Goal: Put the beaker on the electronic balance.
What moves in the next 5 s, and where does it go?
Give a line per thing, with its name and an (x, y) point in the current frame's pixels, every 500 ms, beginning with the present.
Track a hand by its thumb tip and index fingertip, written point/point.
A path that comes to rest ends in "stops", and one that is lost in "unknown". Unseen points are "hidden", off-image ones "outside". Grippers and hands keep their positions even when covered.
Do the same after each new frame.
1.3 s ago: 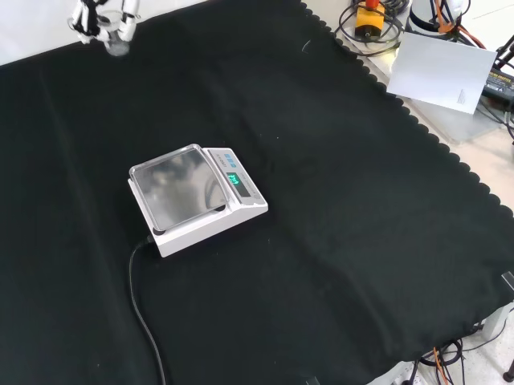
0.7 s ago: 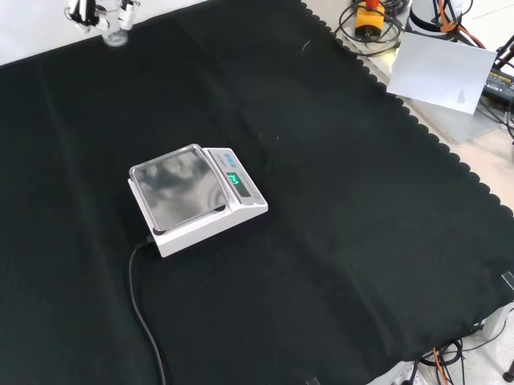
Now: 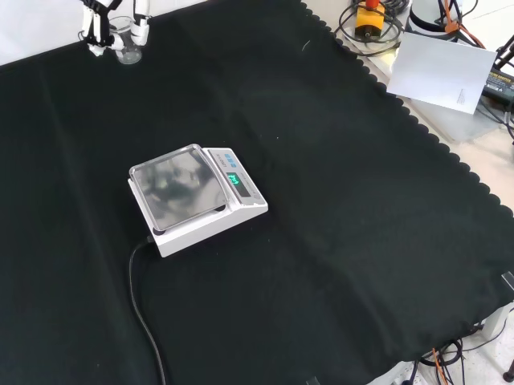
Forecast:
clear glass beaker: (125, 40) (125, 53) (118, 51) (131, 73) (141, 86) (150, 97) (159, 110) (156, 116) (147, 117) (155, 127) (167, 141)
white five-fingered robot hand: (137, 39)/(118, 43) (138, 51)/(119, 55) (132, 48)/(112, 53) (145, 70)/(126, 75) (155, 82)/(137, 89) (164, 93)/(147, 100) (174, 105)/(158, 113) (172, 111)/(156, 119) (163, 112)/(147, 120) (171, 122)/(155, 131) (182, 136)/(167, 146)

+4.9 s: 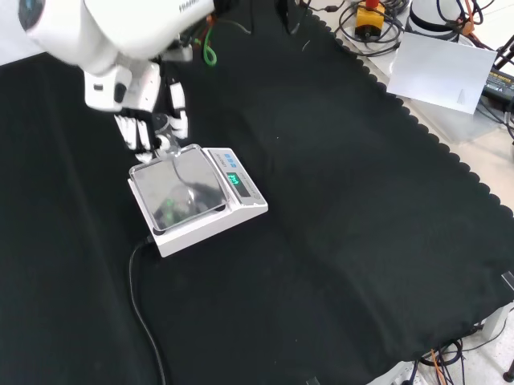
clear glass beaker: (164, 138) (180, 156) (180, 155) (181, 157) (184, 162) (181, 164) (177, 164) stops
white five-fingered robot hand: (179, 133)/(164, 143) (194, 148)/(179, 160) (194, 148)/(179, 160) (195, 150)/(181, 162) (197, 155)/(183, 167) (194, 157)/(179, 170) (200, 152)/(172, 177) (211, 139)/(170, 174) (218, 124)/(177, 157) (207, 100)/(189, 111) (198, 72)/(184, 70)

